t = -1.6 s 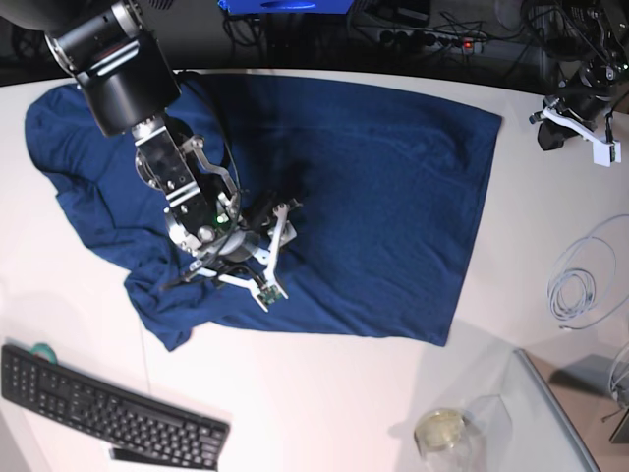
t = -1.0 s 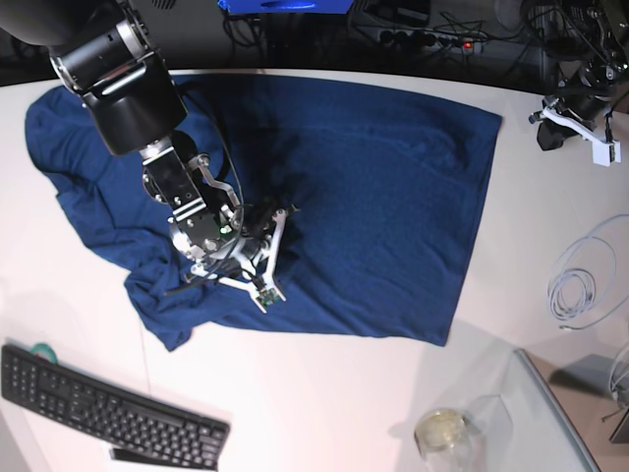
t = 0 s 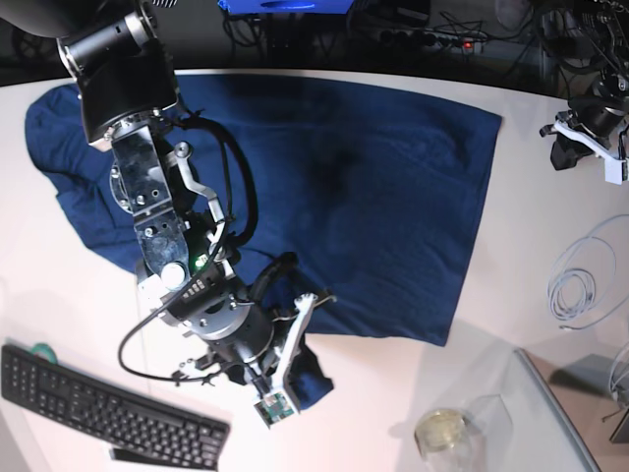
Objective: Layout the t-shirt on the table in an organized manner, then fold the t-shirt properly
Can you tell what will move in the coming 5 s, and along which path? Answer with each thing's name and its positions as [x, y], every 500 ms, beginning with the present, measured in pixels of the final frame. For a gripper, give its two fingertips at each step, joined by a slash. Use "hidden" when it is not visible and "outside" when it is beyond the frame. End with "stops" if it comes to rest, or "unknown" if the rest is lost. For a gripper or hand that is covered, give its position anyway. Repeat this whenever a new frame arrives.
robot's left gripper: [556, 166]/[555, 166] [557, 164]/[556, 164] [559, 160]/[559, 160] [559, 160]/[559, 160] [547, 192]/[547, 192] [439, 172]/[438, 171] [436, 156]/[436, 156] [449, 153]/[448, 153] [473, 170]/[473, 170] [447, 154]/[446, 154] [449, 154]/[448, 154]
robot's right gripper: [298, 380]/[293, 383] [385, 345]/[381, 348] [376, 310]/[372, 312] [393, 316]/[373, 323] [213, 312]/[181, 323] [115, 235]/[84, 245] [109, 225]/[85, 233] [118, 232]/[95, 239] [124, 231]/[101, 238] [114, 247]/[112, 248] [105, 245]/[82, 250]

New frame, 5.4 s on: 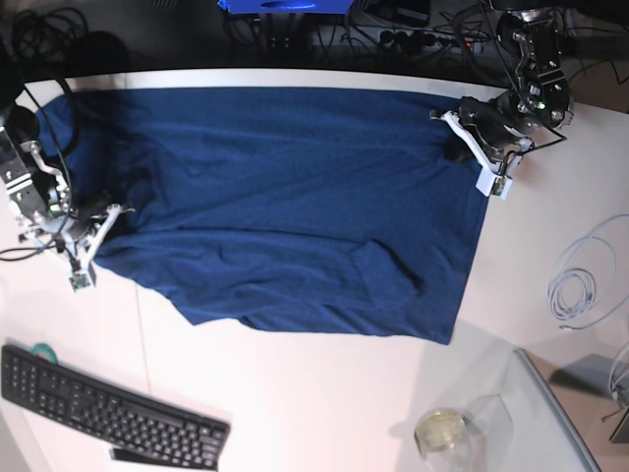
dark blue t-shirt: [277, 203] [268, 205] stops
robot's left gripper: [449, 154]/[448, 154] [453, 153]/[453, 153] [453, 153]/[452, 153] [463, 185]/[463, 185] [448, 235]/[448, 235] [459, 228]/[459, 228] [468, 245]/[468, 245] [458, 304]/[457, 304] [471, 298]/[449, 299] [457, 314]/[436, 317] [450, 297]/[427, 300]
robot's right gripper: [96, 249]/[95, 249] [62, 278]/[61, 278] [48, 283]/[44, 283] [49, 285]/[28, 283] [65, 235]/[65, 235] [60, 216]/[60, 216] [49, 209]/[49, 209] [108, 322]/[80, 323] [139, 308]/[112, 309] [154, 325]/[126, 326] [155, 313]/[140, 314]

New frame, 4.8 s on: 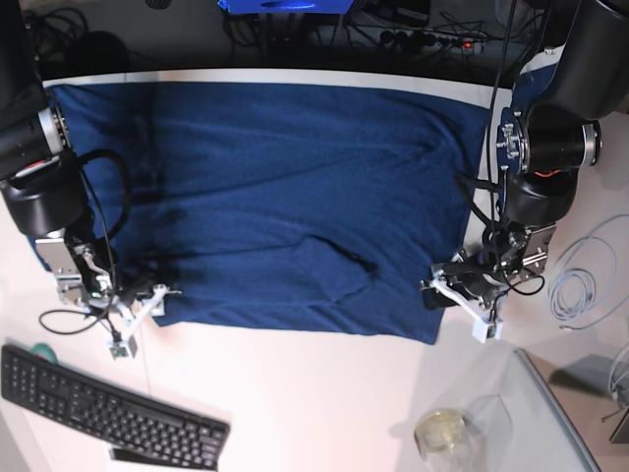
dark blue t-shirt: [263, 204] [263, 204] [266, 204] [265, 204] [268, 196] [267, 193] stops
robot's left gripper: [451, 298]/[428, 300] [451, 301]/[429, 304] [453, 321]/[429, 324] [514, 247]/[490, 244] [554, 196]/[532, 195] [551, 200]/[529, 199] [549, 200]/[527, 199] [490, 291]/[466, 292] [447, 302]/[424, 305] [440, 283]/[436, 284] [467, 314]/[462, 314]
robot's right gripper: [159, 314]/[132, 315] [151, 319]/[150, 319] [164, 326]/[163, 326] [166, 300]/[165, 300] [173, 240]/[172, 241] [156, 213]/[154, 213] [176, 185]/[149, 195] [189, 209]/[166, 219] stops

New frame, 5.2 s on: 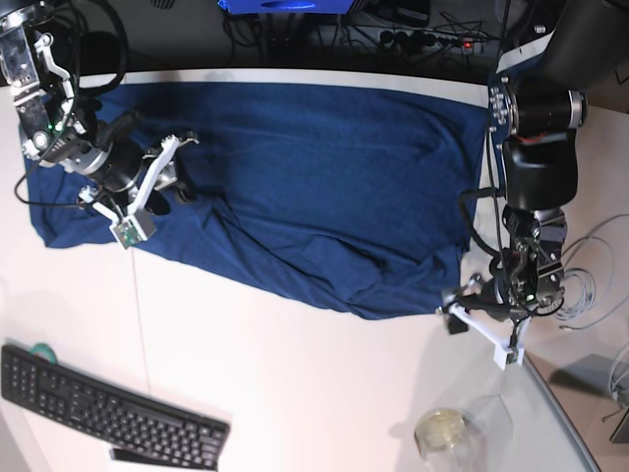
robot's left gripper: [487, 311]/[451, 317] [478, 300]/[444, 310] [463, 321]/[463, 321] [449, 336]/[449, 336] [468, 303]/[441, 305] [469, 296]/[442, 296] [431, 319]/[429, 319] [433, 355]/[432, 355] [451, 325]/[450, 324] [479, 278]/[478, 278] [477, 281]/[475, 281]
robot's right gripper: [192, 206]/[169, 216] [192, 206]/[169, 216] [169, 228]/[146, 235] [151, 237]/[127, 242] [153, 235]/[130, 240] [153, 231]/[130, 236] [152, 232]/[129, 236] [154, 218]/[131, 224] [188, 202]/[164, 213] [229, 200]/[196, 223] [228, 189]/[199, 211]

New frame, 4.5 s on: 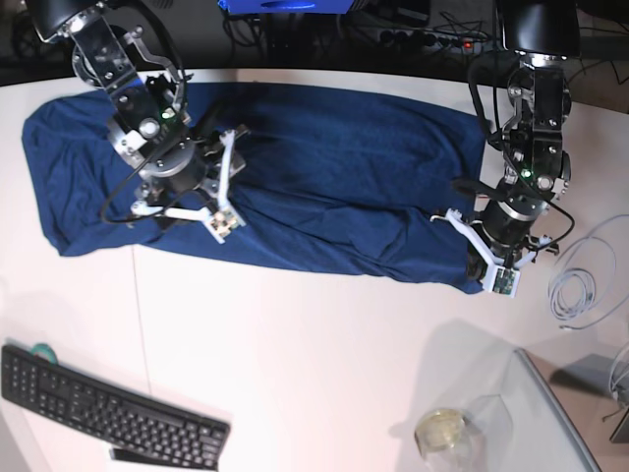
robot's left gripper: [477, 276]/[475, 276] [476, 282]/[475, 282] [477, 291]/[476, 291] [471, 313]/[470, 312] [447, 312]/[446, 312] [448, 311]/[446, 311] [448, 311]/[447, 311] [450, 311]/[449, 310] [450, 323]/[449, 323] [450, 310]/[448, 310] [449, 315]/[448, 315]
robot's right gripper: [231, 198]/[199, 221] [226, 191]/[197, 213] [203, 208]/[199, 210] [145, 248]/[142, 249] [195, 207]/[163, 240] [185, 223]/[152, 253] [187, 229]/[159, 252] [185, 223]/[173, 232] [163, 251]/[161, 253] [120, 277]/[118, 278] [118, 275]/[116, 277]

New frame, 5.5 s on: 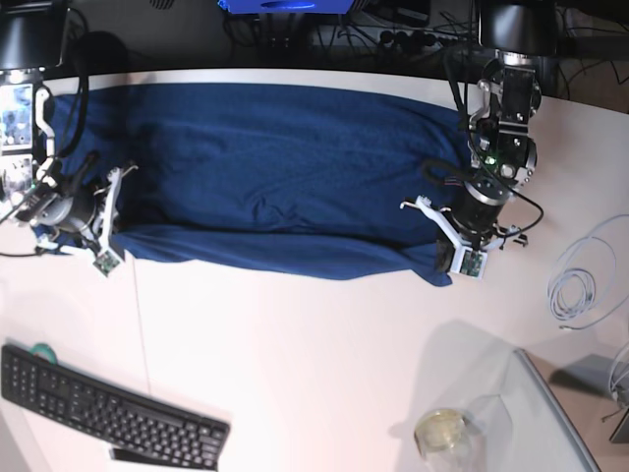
dark blue t-shirt: [251, 180] [248, 174] [246, 168] [245, 164] stops
robot's left gripper: [443, 269]/[442, 269] [444, 248]/[443, 247] [456, 228]/[455, 228] [454, 209]/[453, 208] [459, 198]/[457, 197] [459, 195]/[456, 194] [551, 215]/[511, 206] [446, 197]/[446, 197] [447, 173]/[447, 173] [453, 181]/[453, 181] [453, 182]/[453, 182]
robot's right gripper: [122, 234]/[120, 236] [125, 207]/[123, 209] [127, 191]/[125, 192] [133, 167]/[131, 169] [142, 162]/[140, 164] [149, 154]/[119, 174] [77, 220]/[44, 230] [99, 276]/[68, 268] [100, 267]/[71, 252] [93, 251]/[92, 251] [63, 232]/[63, 232]

